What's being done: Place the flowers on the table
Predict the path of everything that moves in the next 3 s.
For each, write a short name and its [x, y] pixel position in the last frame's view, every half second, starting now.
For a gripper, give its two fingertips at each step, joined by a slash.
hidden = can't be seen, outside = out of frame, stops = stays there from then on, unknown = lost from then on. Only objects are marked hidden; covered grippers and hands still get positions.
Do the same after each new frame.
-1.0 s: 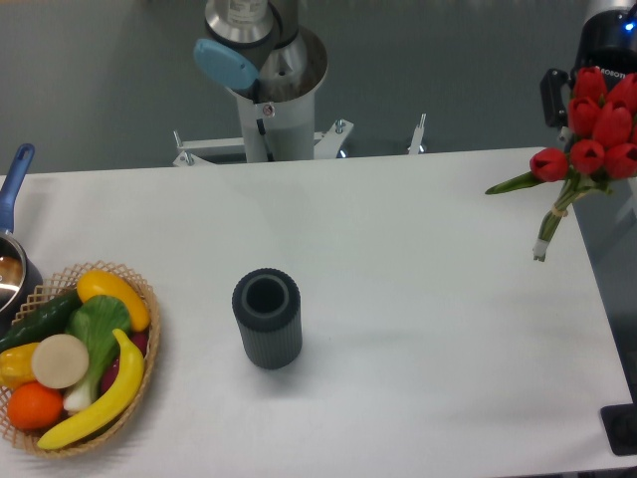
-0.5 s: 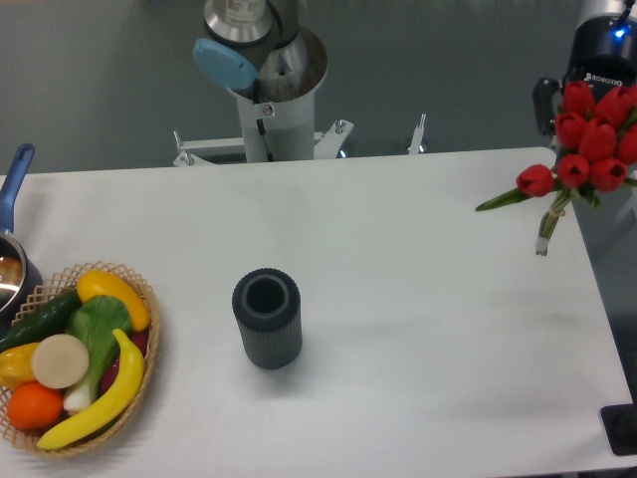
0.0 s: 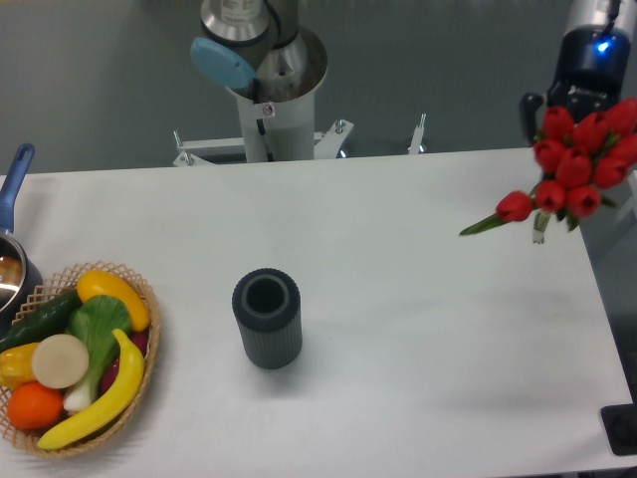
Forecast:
red tulip bouquet: [568, 176] [527, 220] [490, 258] [464, 283] [441, 310] [433, 340] [436, 362]
gripper: [587, 187]/[547, 180] [544, 224]/[507, 217] [514, 253]/[481, 245] [488, 275]/[459, 265] [462, 305]/[435, 293] [449, 331]/[423, 316] [476, 335]/[425, 308]

